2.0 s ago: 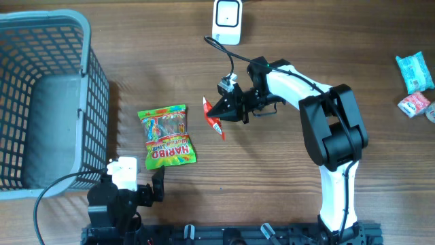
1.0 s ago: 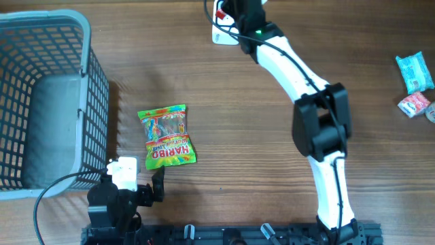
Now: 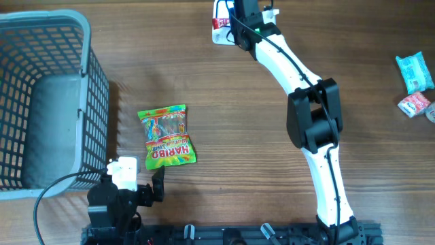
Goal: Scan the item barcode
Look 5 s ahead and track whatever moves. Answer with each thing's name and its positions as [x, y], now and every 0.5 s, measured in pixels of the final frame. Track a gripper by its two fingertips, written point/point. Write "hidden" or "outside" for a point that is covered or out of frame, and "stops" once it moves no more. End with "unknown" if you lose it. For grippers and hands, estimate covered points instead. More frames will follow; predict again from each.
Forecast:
red stick packet: [230, 22] hidden hidden hidden hidden [387, 99] stops
green Haribo candy bag: [167, 137] [167, 137] [167, 137] [182, 131] [209, 122] [224, 118] [227, 119] [217, 105] [189, 73] [192, 76] [219, 81]
robot's right gripper: [236, 17]/[236, 17] [339, 45]/[339, 45] [370, 77]/[402, 91] [183, 116]/[211, 111] [174, 133]/[176, 132] [216, 108]/[247, 105] [215, 114]/[244, 118] [214, 109]/[215, 109] [191, 85]/[190, 84] [188, 79]/[188, 78] [217, 85]/[218, 84]

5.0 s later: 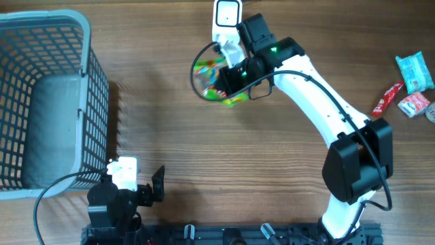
green Haribo candy bag: [219, 81] [215, 46] [215, 26] [272, 46] [376, 80] stops
robot's left gripper: [127, 165]/[161, 168] [127, 165]/[161, 168] [127, 165]/[161, 168] [127, 165]/[161, 168] [127, 165]/[161, 168] [127, 165]/[161, 168] [127, 165]/[161, 168] [127, 165]/[161, 168] [127, 165]/[161, 168] [127, 165]/[161, 168] [122, 123]/[161, 135]
robot's right gripper: [217, 85]/[218, 84] [202, 27]/[203, 27] [213, 21]/[214, 21] [295, 44]/[296, 44] [373, 64]/[401, 81] outside outside [348, 134]/[393, 123] [317, 122]/[348, 122] [315, 124]/[345, 125] [315, 123]/[345, 125]

